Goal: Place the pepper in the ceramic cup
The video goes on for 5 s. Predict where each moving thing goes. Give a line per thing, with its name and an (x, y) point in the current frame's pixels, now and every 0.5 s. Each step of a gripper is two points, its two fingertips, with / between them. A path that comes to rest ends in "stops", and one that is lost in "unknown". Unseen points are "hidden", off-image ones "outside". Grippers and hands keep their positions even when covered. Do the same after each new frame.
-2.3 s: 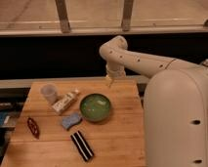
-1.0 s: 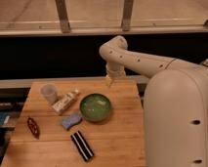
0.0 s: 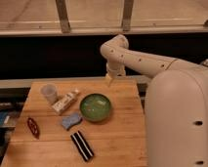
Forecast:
robot's right gripper: (108, 86)/(121, 77) (95, 80)/(107, 70) (74, 80)/(85, 69) (74, 80)/(84, 69) (70, 84)/(81, 72) (59, 93)/(72, 81) (54, 96)/(67, 84) (52, 98)/(64, 86) (40, 109)/(51, 95) (31, 118)/(41, 102) (32, 118)/(42, 102)

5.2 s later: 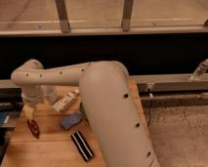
dark red pepper: (33, 128) (33, 128) (33, 128) (33, 128) (33, 128) (32, 127) (32, 130) (31, 130) (34, 121) (35, 106) (35, 90)
robot's right gripper: (30, 120)/(40, 104) (25, 126)/(34, 110) (23, 128)/(33, 111) (25, 130)/(35, 115) (24, 136)/(35, 121) (22, 141)/(33, 125) (26, 137)/(31, 130) (27, 133)/(28, 132) (29, 122)/(30, 121) (30, 105)/(31, 104) (29, 88)/(29, 87)

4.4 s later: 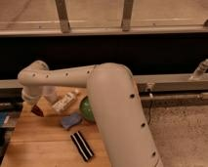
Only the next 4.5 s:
dark red pepper: (35, 109) (35, 93) (34, 87) (37, 86) (39, 85) (39, 84) (41, 84) stops
robot's right gripper: (30, 110)/(31, 109) (29, 90)/(29, 89) (29, 87)/(29, 86) (31, 86)/(32, 85) (33, 85)/(34, 84) (36, 81)/(37, 80) (38, 81)/(38, 80) (37, 85)/(39, 84) (35, 88)/(40, 82) (32, 91)/(43, 77)

